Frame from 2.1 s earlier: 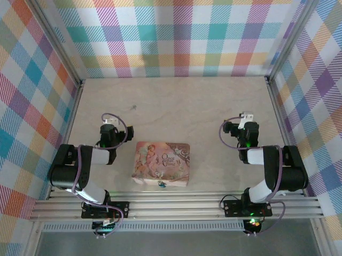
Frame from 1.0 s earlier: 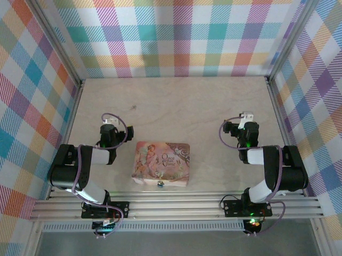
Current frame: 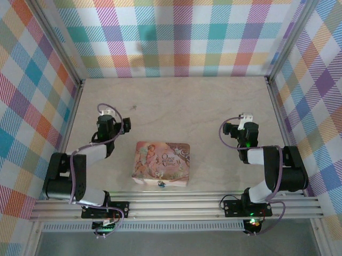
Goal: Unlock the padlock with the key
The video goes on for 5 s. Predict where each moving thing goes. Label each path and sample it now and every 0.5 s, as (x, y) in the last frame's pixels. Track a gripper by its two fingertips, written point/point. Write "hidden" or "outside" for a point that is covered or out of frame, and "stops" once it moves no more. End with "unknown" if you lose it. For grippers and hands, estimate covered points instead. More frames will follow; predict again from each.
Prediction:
pink illustrated tin box: (161, 163) (161, 163) (161, 163) (162, 163) (163, 161) (167, 151) (173, 132) (181, 116) stops
small blue padlock: (161, 184) (161, 184) (161, 184) (161, 183) (163, 181) (166, 171) (170, 150) (180, 132) stops
robot's left gripper: (107, 121)/(125, 119) (103, 127)/(121, 121) (121, 154)/(133, 146) (132, 169)/(143, 162) (136, 168)/(144, 163) (140, 159)/(147, 154) (151, 131)/(158, 127) (158, 117)/(168, 114) (154, 114)/(166, 111) (136, 106)/(147, 101) (130, 104)/(138, 101)
robot's right gripper: (228, 122)/(246, 123) (229, 108)/(246, 112) (211, 134)/(223, 140) (188, 162)/(198, 162) (183, 168)/(190, 168) (185, 158)/(192, 158) (190, 135)/(197, 137) (195, 119)/(204, 122) (194, 108)/(206, 113) (200, 117)/(213, 124) (201, 123)/(214, 130)

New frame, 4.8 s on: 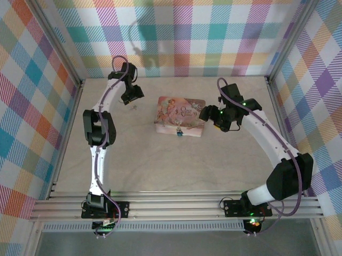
pink illustrated tin box: (180, 116) (180, 116) (180, 116) (180, 116) (180, 116) (180, 116) (181, 116) (186, 117) (191, 117) (194, 117) (194, 117)
small blue padlock: (180, 132) (180, 132) (177, 132) (179, 132) (179, 132) (179, 132) (179, 132) (184, 133) (189, 134) (193, 135) (193, 135)
small metal key: (134, 107) (134, 107) (134, 107) hidden hidden hidden (138, 120) (145, 119) (152, 117) (157, 116) (159, 117)
robot's left gripper: (130, 102)/(139, 98) (129, 107)/(137, 104) (133, 110)/(134, 110) (133, 126)/(133, 126) (130, 121)/(134, 119) (135, 121)/(138, 119) (136, 120)/(139, 119) (159, 118)/(162, 116) (157, 108)/(161, 107) (153, 113)/(157, 113) (157, 113)/(157, 113)
robot's right gripper: (201, 119)/(214, 126) (203, 126)/(216, 133) (202, 127)/(215, 134) (196, 130)/(208, 136) (186, 133)/(199, 138) (189, 133)/(202, 138) (190, 134)/(203, 139) (189, 129)/(202, 133) (192, 130)/(205, 135) stops

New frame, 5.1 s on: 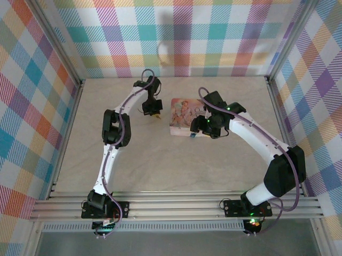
small metal key: (159, 117) (153, 107) (153, 116) (151, 119) (149, 119) (147, 119) (145, 119) (152, 122) (159, 124) (164, 125) (162, 120)
robot's left gripper: (156, 114)/(156, 114) (151, 102)/(151, 102) (150, 114)/(150, 114) (149, 117)/(149, 117) (144, 116)/(144, 116) (144, 116)/(144, 116) (142, 118)/(142, 118) (140, 112)/(145, 108) (157, 116)/(160, 115) (166, 122)/(167, 121) (164, 118)/(164, 118)
robot's right gripper: (194, 130)/(205, 133) (186, 125)/(194, 127) (159, 122)/(165, 118) (149, 123)/(154, 118) (145, 128)/(149, 123) (142, 126)/(144, 122) (144, 125)/(144, 125) (152, 130)/(152, 129) (161, 131)/(162, 131) (162, 131)/(162, 131) (166, 127)/(168, 126)

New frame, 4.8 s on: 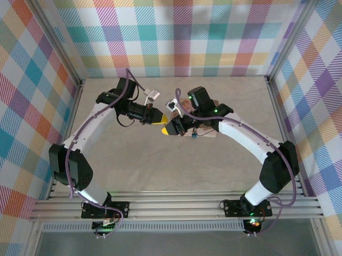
small metal key: (164, 125) (158, 114) (166, 105) (170, 99) (171, 101) (173, 106) (176, 114) (176, 114) (176, 109) (175, 104) (175, 99)
robot's left gripper: (166, 121)/(167, 121) (158, 110)/(158, 110) (167, 99)/(167, 99) (169, 97)/(169, 97) (164, 98)/(166, 95) (166, 103)/(169, 105) (173, 114)/(174, 117) (175, 115)/(175, 115) (173, 112)/(173, 112) (172, 101)/(172, 101) (173, 100)/(173, 100)
robot's right gripper: (163, 131)/(163, 131) (177, 114)/(182, 116) (171, 103)/(175, 108) (171, 100)/(171, 100) (171, 98)/(171, 98) (177, 106)/(177, 106) (178, 112)/(178, 112) (178, 113)/(178, 113) (182, 95)/(186, 96) (174, 99)/(176, 101) (177, 97)/(179, 100)

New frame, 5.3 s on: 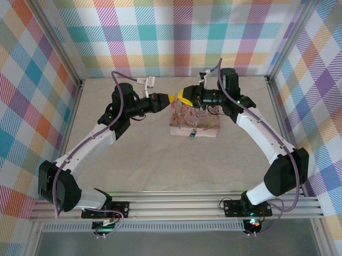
small metal key: (176, 98) (176, 98) (176, 99) (177, 100) (177, 101) (180, 103) (182, 104) (183, 106) stops
robot's left gripper: (173, 98)/(173, 98) (173, 99)/(173, 99) (174, 99)/(174, 99) (175, 99)/(175, 99) (172, 104)/(176, 102) (175, 106)/(179, 104) (178, 108)/(181, 107) (178, 107)/(182, 105) (179, 104)/(181, 101) (182, 106)/(185, 102) (181, 108)/(185, 105)
robot's right gripper: (178, 96)/(180, 98) (178, 93)/(180, 96) (178, 94)/(178, 96) (178, 94)/(178, 95) (179, 98)/(179, 99) (181, 102)/(181, 102) (182, 103)/(182, 103) (185, 105)/(185, 105) stops

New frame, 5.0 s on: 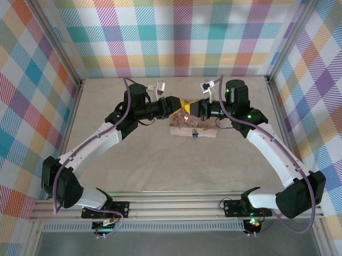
small metal key: (184, 108) (195, 122) (207, 135) (212, 141) (212, 141) (212, 141) (212, 141) (212, 141) (211, 141) (211, 141) hidden
robot's left gripper: (181, 108)/(185, 105) (177, 115)/(181, 113) (171, 117)/(175, 114) (170, 125)/(175, 122) (171, 128)/(176, 125) (171, 127)/(176, 124) (171, 127)/(176, 124) (170, 128)/(176, 125) (170, 128)/(176, 125) (170, 127)/(175, 125) (167, 127)/(172, 125)
robot's right gripper: (185, 107)/(185, 107) (184, 107)/(184, 107) (186, 105)/(186, 104) (204, 131)/(208, 132) (206, 138)/(211, 139) (208, 135)/(213, 135) (211, 135)/(216, 135) (211, 136)/(212, 136) (210, 137)/(214, 137) (211, 137)/(213, 137) (214, 143)/(214, 143)

